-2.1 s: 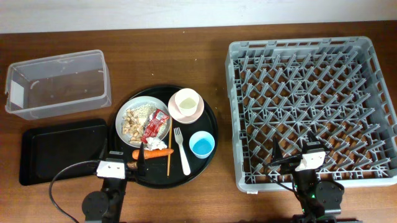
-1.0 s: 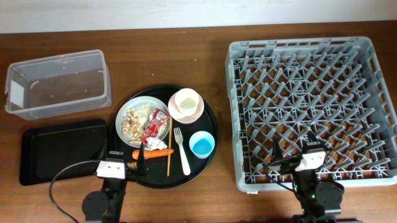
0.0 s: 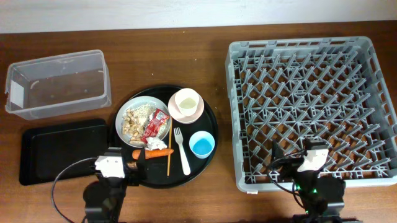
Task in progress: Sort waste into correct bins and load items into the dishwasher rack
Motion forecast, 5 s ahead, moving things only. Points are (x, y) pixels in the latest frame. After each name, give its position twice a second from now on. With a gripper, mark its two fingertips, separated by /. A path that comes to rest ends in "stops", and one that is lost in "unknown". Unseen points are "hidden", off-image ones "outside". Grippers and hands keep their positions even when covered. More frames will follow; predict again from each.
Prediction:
red wrapper: (155, 125) (155, 125) (156, 124) (159, 117) (159, 116) (134, 101) (81, 66) (96, 84) stops
crumpled white napkin: (155, 144) (155, 144) (155, 144) (155, 144) (155, 144) (155, 144) (155, 144) (155, 144) (155, 144) (132, 132) (103, 117)
robot's left gripper: (111, 146)/(142, 147) (110, 121)/(142, 119) (144, 131)/(157, 130) (146, 106)/(146, 106) (150, 115)/(157, 115) (156, 115)/(156, 115) (73, 62)/(73, 62) (103, 99)/(119, 93) (148, 154)/(160, 152) (151, 151)/(159, 150) (133, 117)/(133, 117)

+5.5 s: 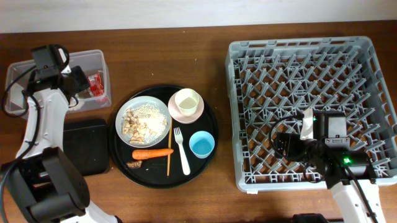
crumpled white napkin: (74, 102) (65, 98) (61, 96) (61, 96) (61, 96) (61, 96) (61, 96) (61, 96) (61, 96) hidden hidden
cream cup: (187, 102) (187, 102) (190, 103) (192, 103) (210, 95) (247, 116) (249, 114) (251, 112) (252, 111) (289, 107) (343, 110)
pink bowl: (186, 107) (186, 107) (186, 107) (193, 111) stops
robot's left gripper: (69, 85)/(83, 79) (145, 82)/(156, 80) (173, 100)/(181, 100) (181, 106)/(181, 106) (213, 98)/(213, 98) (241, 117)/(241, 117) (242, 115)/(242, 115) (247, 109)/(247, 109) (249, 111)/(249, 111) (180, 94)/(182, 94) (111, 102)/(114, 101)
robot's right gripper: (275, 142)/(306, 145) (275, 142)/(306, 145) (275, 142)/(306, 145) (275, 142)/(306, 145) (253, 135)/(271, 123) (250, 132)/(256, 112) (251, 129)/(256, 114) (251, 131)/(257, 111) (252, 127)/(256, 111) (255, 116)/(264, 108) (344, 121)/(364, 129)

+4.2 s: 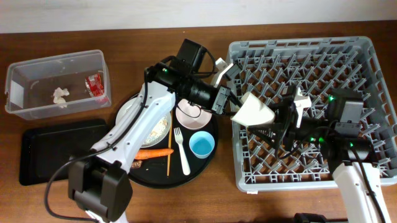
cream cup: (253, 111) (312, 104) (356, 127) (363, 147) (360, 149) (361, 149) (361, 149) (361, 149) hidden hidden hidden
blue cup: (202, 144) (202, 144) (202, 144) (202, 144) (202, 144) (200, 140) (192, 117) (220, 87) (236, 100) (237, 103) (322, 110)
robot's left gripper: (245, 111)/(246, 112) (129, 96)/(131, 95) (111, 102)/(113, 102) (111, 102)/(113, 102) (156, 110)/(161, 109) (190, 141)/(194, 142) (192, 142)/(192, 142) (206, 86)/(206, 86) (225, 98)/(225, 98) (205, 106)/(210, 107) (134, 107)/(142, 107)
robot's right gripper: (251, 126)/(256, 111) (276, 116)/(291, 116) (364, 134)/(381, 146) (354, 135)/(377, 154) (303, 112)/(329, 120) (300, 113)/(327, 120) (300, 113)/(327, 120) (269, 112)/(285, 106) (239, 116)/(238, 97) (240, 115)/(242, 105) (354, 108)/(373, 117)

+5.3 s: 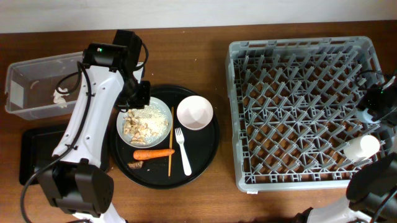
blue cup: (367, 113) (354, 111) (352, 113) (352, 113) (352, 113) (352, 113) hidden (352, 113) hidden hidden (352, 113)
pink bowl: (195, 113) (195, 113) (195, 113) (195, 113) (195, 113) (200, 106) (307, 58) (366, 71) hidden hidden hidden
robot's left gripper: (134, 107)/(142, 107) (134, 107)/(142, 107) (140, 101)/(153, 100) (118, 106)/(134, 102) (115, 106)/(132, 102) (115, 106)/(132, 102) (115, 106)/(132, 102) (115, 106)/(132, 102) (115, 106)/(132, 102) (115, 108)/(133, 103) (115, 110)/(133, 106)
robot's right gripper: (362, 110)/(379, 119) (349, 102)/(373, 118) (305, 100)/(331, 108) (197, 104)/(217, 93) (205, 106)/(213, 104) (213, 110)/(213, 110) (344, 57)/(345, 57) (370, 75)/(370, 75) (323, 78)/(326, 78) (299, 84)/(315, 86) (249, 104)/(266, 103)

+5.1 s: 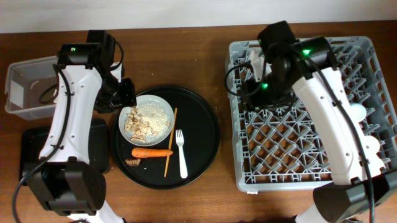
white plastic fork: (182, 154) (182, 152) (184, 151) (191, 144) (215, 125) hidden hidden (243, 131) stops
robot's left gripper: (117, 110)/(135, 106) (174, 152)/(191, 151) (179, 154)/(188, 153) (180, 154)/(183, 154) (216, 125)/(218, 125) (251, 134)/(251, 134) (194, 123)/(204, 123) (168, 136)/(179, 136) (169, 140)/(179, 140) (165, 141)/(174, 140) (173, 145)/(174, 144)
robot's right gripper: (242, 107)/(259, 105) (300, 105)/(320, 108) (300, 105)/(320, 108) (300, 105)/(320, 109) (315, 106)/(334, 111) (322, 107)/(342, 113) stops

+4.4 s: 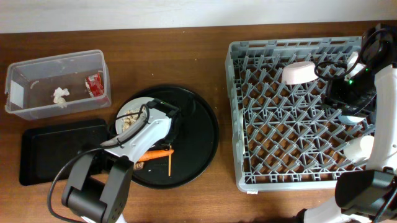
wooden chopstick: (171, 141) (172, 141) (182, 132) (229, 120) (248, 131) (247, 135) stops
robot's left gripper: (163, 141)/(173, 140) (169, 145)/(175, 144) (178, 137)/(178, 137) (246, 123)/(246, 123) (244, 127)/(248, 126) (187, 118)/(195, 117) (169, 114)/(177, 113) (170, 118)/(177, 117) (168, 122)/(173, 122) (165, 124)/(165, 124) (166, 124)/(166, 124)

